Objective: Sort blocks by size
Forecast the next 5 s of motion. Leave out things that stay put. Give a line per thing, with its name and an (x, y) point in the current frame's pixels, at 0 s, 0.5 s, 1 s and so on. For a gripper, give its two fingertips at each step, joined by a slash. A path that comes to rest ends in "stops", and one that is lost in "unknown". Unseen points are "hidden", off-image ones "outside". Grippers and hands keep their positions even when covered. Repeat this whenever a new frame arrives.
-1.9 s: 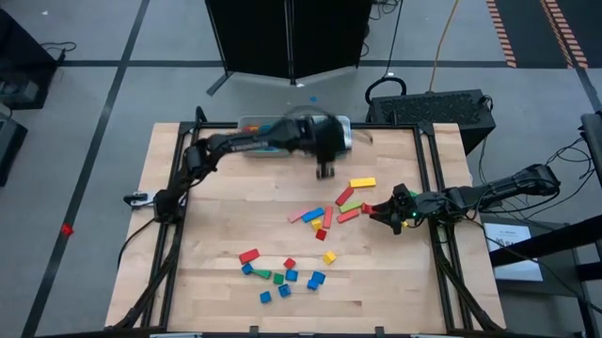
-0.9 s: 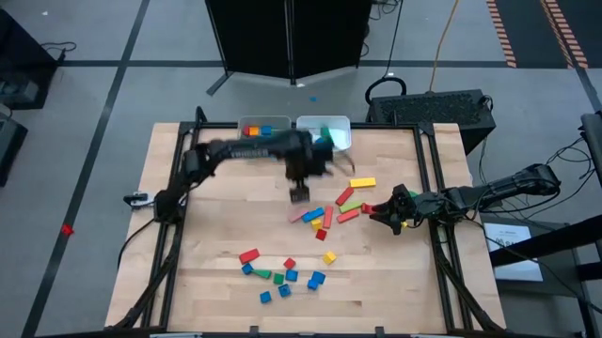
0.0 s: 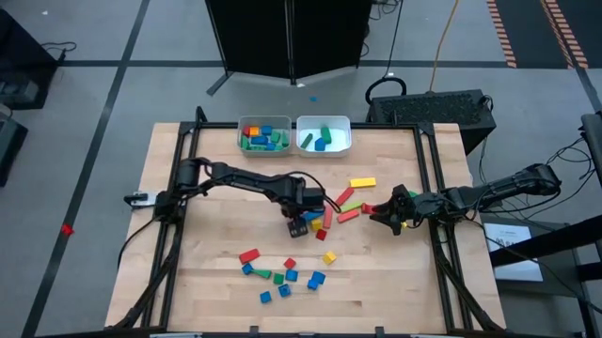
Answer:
long pink block: hidden hidden hidden (305, 121) (308, 136) (308, 136) (308, 136) (308, 136) (308, 136) hidden hidden
robot's left gripper: (290, 212)/(294, 225) (298, 206)/(299, 210) (308, 134)/(310, 137) (301, 125)/(307, 133) (306, 188)/(310, 197) (314, 213)/(319, 222) (318, 215)/(324, 224) (315, 219)/(318, 224) (324, 194)/(327, 198) (315, 128)/(318, 131) (320, 130)/(328, 140)

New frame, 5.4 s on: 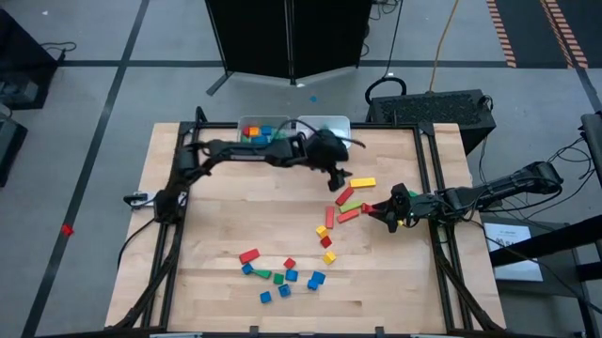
long yellow block: (362, 182) (363, 183) (363, 183) (363, 180) (358, 162) (351, 147) (335, 144) (319, 141) stops
robot's left gripper: (348, 159)/(352, 172) (361, 169)/(364, 181) (357, 176)/(360, 188) (355, 188)/(356, 193) (360, 179)/(362, 184) (337, 139)/(340, 144) (315, 127)/(322, 138) (307, 125)/(316, 138) (298, 103)/(308, 118) (291, 102)/(302, 118) (287, 106)/(297, 122)
robot's right gripper: (369, 212)/(372, 207) (368, 212)/(371, 207) (368, 214)/(371, 209) (368, 214)/(371, 209) (367, 215)/(370, 210) (367, 214)/(370, 209) (366, 214)/(367, 210) (410, 167)/(419, 163) (424, 188)/(425, 188) (424, 184)/(425, 184) (413, 190)/(413, 190)

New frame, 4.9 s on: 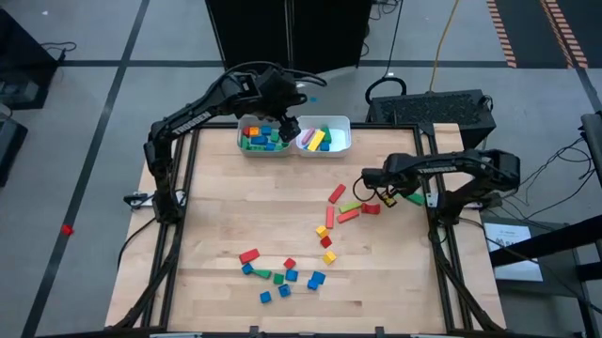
green rectangular block: (415, 198) hidden hidden hidden hidden (357, 194) (357, 196) (358, 194) (358, 194) (357, 194) hidden
robot's left gripper: (287, 106)/(297, 122) (287, 106)/(297, 122) (279, 113)/(287, 130) (275, 121)/(283, 138) (324, 141)/(329, 159) (360, 177)/(360, 194) (361, 184)/(359, 201) (358, 185)/(356, 201) (356, 195)/(355, 200) (359, 170)/(360, 176) (327, 126)/(332, 130)
robot's right gripper: (412, 188)/(412, 188) (418, 200)/(418, 200) (379, 196)/(379, 196) (331, 191)/(331, 191) (374, 168)/(374, 168) (376, 173)/(376, 173) (376, 184)/(376, 184) stops

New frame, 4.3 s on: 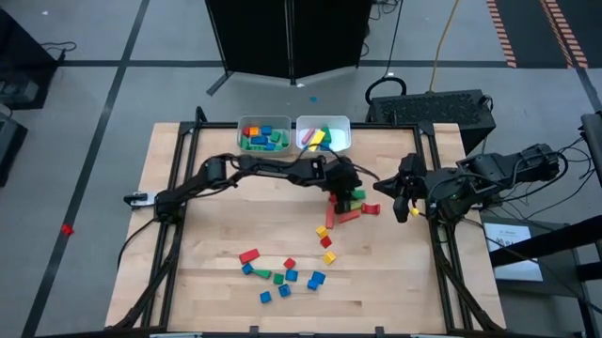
green rectangular block: (357, 194) hidden hidden hidden (337, 141) stops
red arch block: (371, 208) (371, 208) (371, 208) (371, 208) (371, 208) (371, 208) (371, 209) (373, 177) (327, 126) (330, 143) (330, 143)
robot's left gripper: (355, 191)/(356, 196) (336, 132)/(340, 137) (332, 131)/(341, 143) (365, 187)/(364, 205) (368, 197)/(368, 214) (365, 199)/(366, 213) (365, 207)/(366, 212) (366, 173)/(368, 179) (322, 127)/(326, 132) (334, 139)/(340, 149) (350, 189)/(350, 205)

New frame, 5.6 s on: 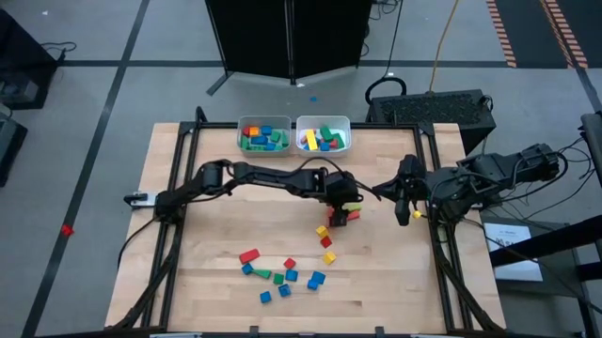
long lime green block: (350, 207) (348, 207) (349, 210) (355, 196) (335, 127) (320, 125) hidden (319, 134) stops
long red block: hidden hidden hidden (337, 193) (337, 193) (337, 193) (337, 193) (337, 193) (337, 193) (337, 193) (348, 181)
long coral block: (348, 216) (344, 227) stops
robot's left gripper: (350, 197)/(350, 211) (346, 198)/(347, 213) (346, 204)/(346, 214) (350, 202)/(350, 206) (334, 130)/(336, 133) (311, 120)/(316, 127) (320, 151)/(325, 161) (334, 165)/(343, 179) (333, 178)/(342, 190) (331, 190)/(337, 197) (344, 180)/(346, 184)

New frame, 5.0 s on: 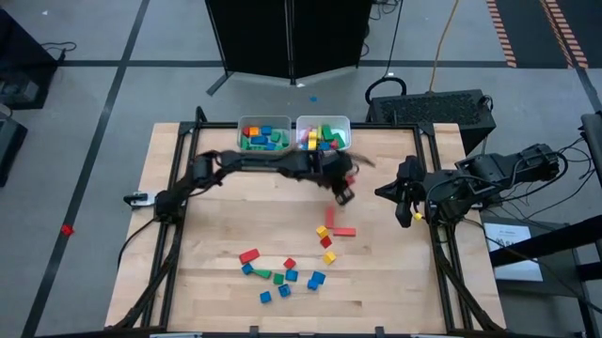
long red block: (348, 181) (322, 120) (309, 127) hidden (306, 138) (306, 138) (306, 138) (306, 138) (306, 138) (306, 138) hidden
long coral block: (329, 217) (329, 217) (329, 217) (329, 217) (329, 217) (329, 217) hidden hidden (335, 217) hidden (333, 142)
robot's left gripper: (344, 180)/(346, 184) (319, 118)/(322, 121) (308, 119)/(314, 126) (321, 161)/(320, 172) (332, 170)/(340, 182) (323, 194)/(335, 201) (323, 204)/(334, 211) (325, 218)/(336, 223) (326, 218)/(329, 220) (329, 181)/(333, 184) (330, 136)/(333, 137)

